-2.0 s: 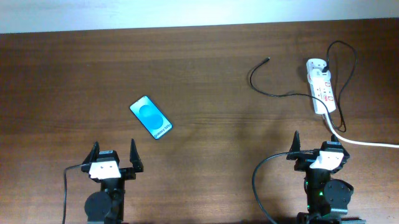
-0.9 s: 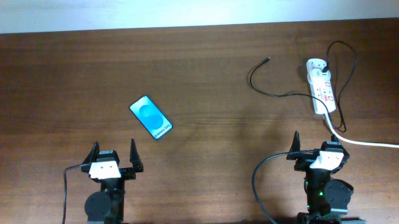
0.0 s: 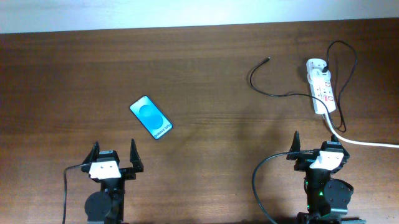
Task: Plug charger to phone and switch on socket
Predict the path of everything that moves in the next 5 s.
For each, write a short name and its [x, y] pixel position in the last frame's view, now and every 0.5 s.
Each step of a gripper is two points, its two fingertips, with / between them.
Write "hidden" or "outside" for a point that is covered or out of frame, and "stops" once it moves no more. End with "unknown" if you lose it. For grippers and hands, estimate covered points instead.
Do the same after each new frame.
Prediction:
robot's left gripper: [98, 144]/[132, 141] [98, 145]/[132, 142] [100, 121]/[135, 117] [137, 112]/[167, 111] [135, 102]/[165, 92] [138, 108]/[166, 96] [135, 122]/[158, 106] [141, 127]/[164, 113] [140, 129]/[161, 112] [143, 126]/[158, 113] [144, 130]/[160, 116]

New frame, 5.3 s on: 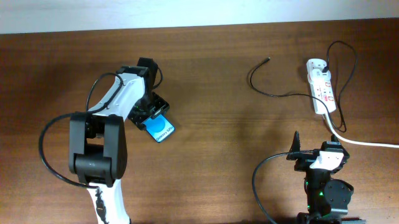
blue-screen smartphone: [153, 120] [176, 116] [195, 113] stops
robot's left gripper: [145, 128]/[162, 115] [169, 122]/[186, 109] [190, 120]/[203, 103] stops
robot's right gripper: [297, 133]/[332, 136] [297, 133]/[332, 136] [297, 133]/[332, 136] [297, 133]/[332, 136] [294, 130]/[327, 131] [285, 131]/[294, 131] [232, 121]/[256, 128] [188, 111]/[209, 115] [190, 110]/[204, 113] [190, 114]/[198, 116] [194, 115]/[197, 116]

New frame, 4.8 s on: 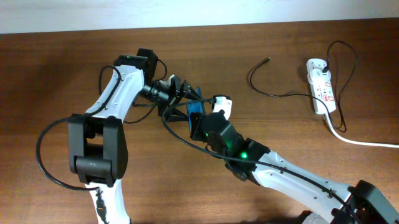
blue-screen smartphone: [196, 111] [195, 109] [194, 110] [195, 111] [214, 101] [227, 95] [226, 97] [221, 104] [211, 112] [203, 119] [196, 124]
robot's left gripper: [191, 118]/[204, 101] [190, 117]/[203, 100] [189, 120]/[205, 98] [180, 121]/[198, 101] [124, 109]/[155, 100] [54, 200]/[96, 184] [70, 171]/[105, 154] [128, 144]/[148, 136] [135, 143]/[152, 133] [165, 150]/[165, 124] [168, 133]/[165, 115]
robot's right gripper: [192, 115]/[197, 116] [195, 115]/[197, 116] [194, 116]/[196, 117] [200, 116]/[201, 117] [223, 108]/[223, 108] [230, 103]/[231, 103] [230, 105]/[231, 105] [223, 111]/[223, 111] [214, 119]/[214, 119] [214, 120]/[214, 120] [204, 128]/[204, 128]

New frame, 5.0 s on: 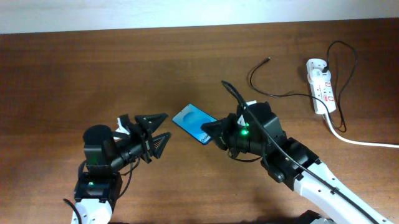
blue-screen smartphone: [196, 124] [187, 127] [179, 130] [173, 131] [167, 133] [166, 141] [168, 138] [175, 136] [185, 137] [186, 139] [184, 134]
robot's left gripper: [168, 133]/[165, 115] [176, 134]/[171, 115] [174, 128]/[172, 120] [174, 126]/[173, 125] [168, 130]/[168, 129] [162, 139]/[162, 138] [165, 138]/[165, 137] [180, 124]/[180, 123] [186, 132]/[186, 131] [187, 134]/[187, 133] [185, 129]/[185, 128]
robot's right gripper: [204, 128]/[204, 128] [189, 138]/[189, 138] [182, 135]/[182, 135] [180, 133]/[181, 136] [175, 129]/[186, 143] [208, 123]/[234, 134] [242, 109]/[266, 127] [243, 112]/[266, 129] [248, 111]/[272, 128] [247, 107]/[270, 119] [255, 59]/[277, 71]

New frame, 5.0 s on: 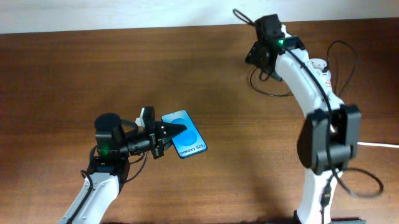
blue-screen smartphone: [184, 134] [181, 129] [172, 129] [160, 131] [161, 132] [161, 133] [161, 133] [161, 133] [159, 123] [171, 109] [183, 96]
black charger cable: [314, 96] [314, 96] [313, 102] [313, 110] [313, 111] [313, 110] [313, 110] [313, 110] [308, 103] [295, 111] [281, 121]
robot's left gripper: [185, 129]/[185, 128] [181, 123]/[181, 122] [177, 127]/[177, 126] [162, 126]/[162, 125] [163, 128]/[163, 128] [163, 128]/[163, 127] [163, 128]/[163, 127] [163, 128]/[163, 127] [162, 122]/[162, 122] [178, 95]/[178, 95] [189, 93]/[189, 93]
robot's right gripper: [255, 59]/[277, 71] [251, 61]/[264, 68] [262, 85]/[262, 85] [225, 117]/[245, 117] [236, 136]/[253, 135] [235, 126]/[246, 125] [242, 127]/[247, 126] [244, 126]/[244, 126] [238, 121]/[238, 121] [226, 137]/[226, 137] [196, 140]/[197, 140]

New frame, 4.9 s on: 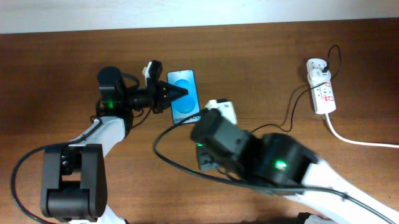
blue-screen smartphone: [184, 96] [179, 92] [173, 89] [168, 87] [165, 84] [169, 86] [169, 87] [168, 86] stops
black charger cable: [282, 121] [277, 122] [272, 123] [269, 123] [266, 123] stops
robot's left gripper: [187, 93]/[187, 92] [187, 88]/[187, 88] [177, 86]/[177, 85] [168, 82]/[168, 81] [169, 80]/[169, 80] [173, 82]/[173, 81] [174, 84]/[174, 83] [174, 88]/[174, 87] [171, 80]/[171, 80] stops
robot's right gripper: [204, 143]/[204, 143] [185, 138]/[185, 138] [178, 137]/[178, 136] [180, 135]/[180, 135] [178, 137]/[178, 137] [178, 137]/[178, 136] [178, 136]/[178, 136] [176, 131]/[176, 131] [176, 138]/[176, 138] [179, 136]/[179, 136] [179, 134]/[179, 134]

